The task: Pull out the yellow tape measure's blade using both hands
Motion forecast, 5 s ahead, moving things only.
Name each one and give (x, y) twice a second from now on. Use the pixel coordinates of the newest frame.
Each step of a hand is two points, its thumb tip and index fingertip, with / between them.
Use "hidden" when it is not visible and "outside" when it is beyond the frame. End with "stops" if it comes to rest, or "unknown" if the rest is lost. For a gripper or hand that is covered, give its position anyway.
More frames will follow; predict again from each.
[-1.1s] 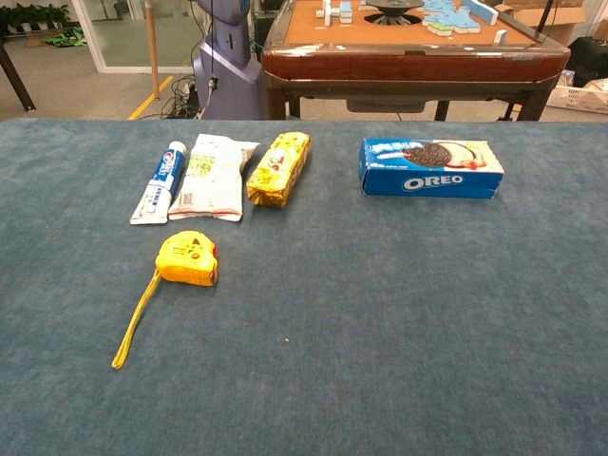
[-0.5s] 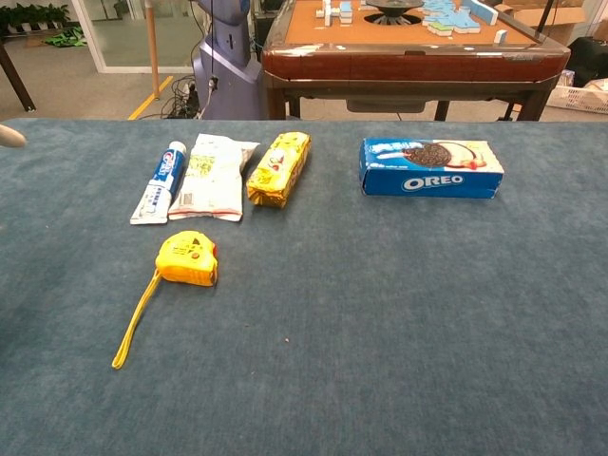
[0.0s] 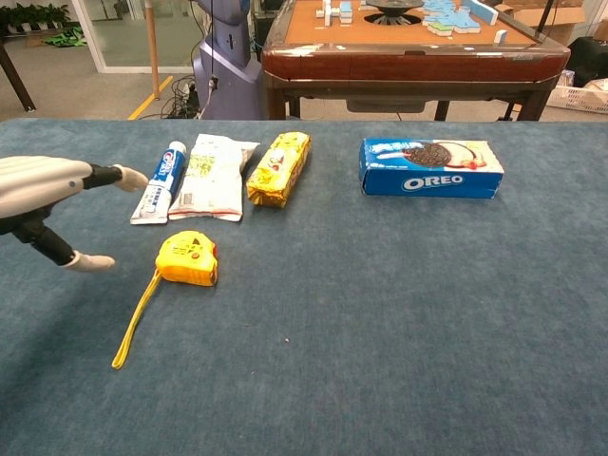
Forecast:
yellow tape measure: (186, 259) (186, 259) (186, 259) (187, 259) (189, 250) (195, 204) (215, 149) (227, 114) (228, 107) (226, 108) (221, 108)
left robot hand: (113, 262)/(147, 183) (167, 274)/(198, 204) (179, 281)/(206, 221) (183, 283)/(202, 233) (188, 272)/(200, 225) (195, 224)/(200, 179) (216, 166)/(214, 122) (228, 129)/(222, 86) (232, 122)/(225, 79) (231, 123)/(225, 81) (225, 122)/(219, 82)
right robot hand: outside outside outside outside outside outside (451, 91)/(425, 11) (284, 96)/(270, 21) (256, 95)/(246, 23) (250, 95)/(248, 30) (249, 80)/(256, 38)

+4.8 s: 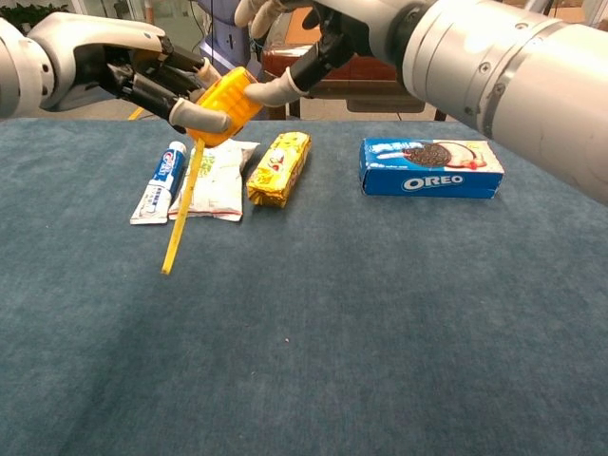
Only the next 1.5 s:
yellow tape measure: (223, 107) (218, 109) (213, 110) (186, 133)
left robot hand: (229, 122)/(222, 81) (220, 123)/(214, 83) (214, 125)/(209, 86) (188, 148)/(184, 107)
right robot hand: (245, 91)/(255, 35) (255, 63)/(257, 41) (261, 47)/(262, 40) (303, 19)/(306, 15)

